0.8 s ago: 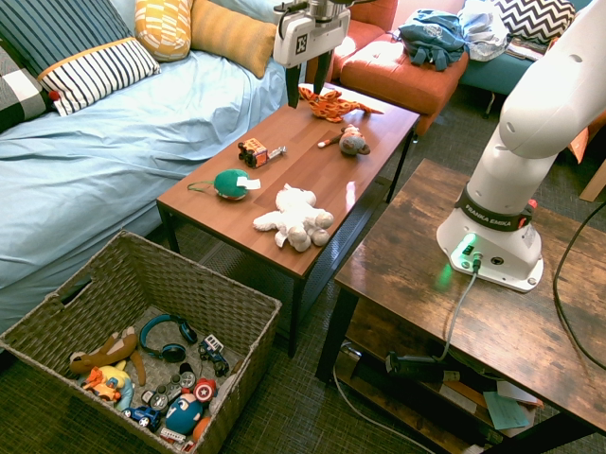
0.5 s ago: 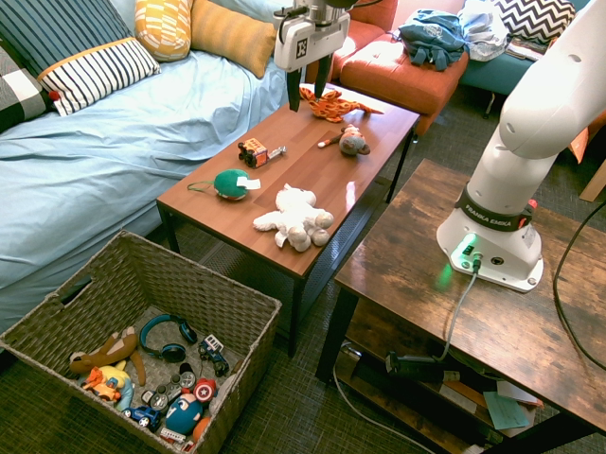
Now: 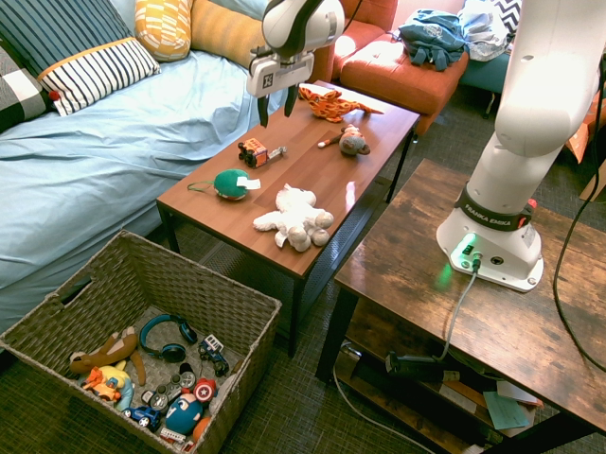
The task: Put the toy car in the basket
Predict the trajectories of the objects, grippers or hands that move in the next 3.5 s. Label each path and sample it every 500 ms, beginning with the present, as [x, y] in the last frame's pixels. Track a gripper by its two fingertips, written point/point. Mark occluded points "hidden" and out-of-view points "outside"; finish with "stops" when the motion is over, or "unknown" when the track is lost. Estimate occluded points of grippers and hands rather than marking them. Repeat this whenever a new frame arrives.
orange toy truck: [258, 153] [258, 153] [257, 153] [254, 152] [241, 120] [205, 149] [167, 231] [174, 325]
robot gripper: [264, 128]/[287, 116] [252, 146]/[274, 134] [241, 160]/[263, 147] [241, 157]/[257, 145] [228, 124]/[243, 113] [188, 156]/[204, 141] [148, 241]/[164, 221] [138, 249]/[158, 220]

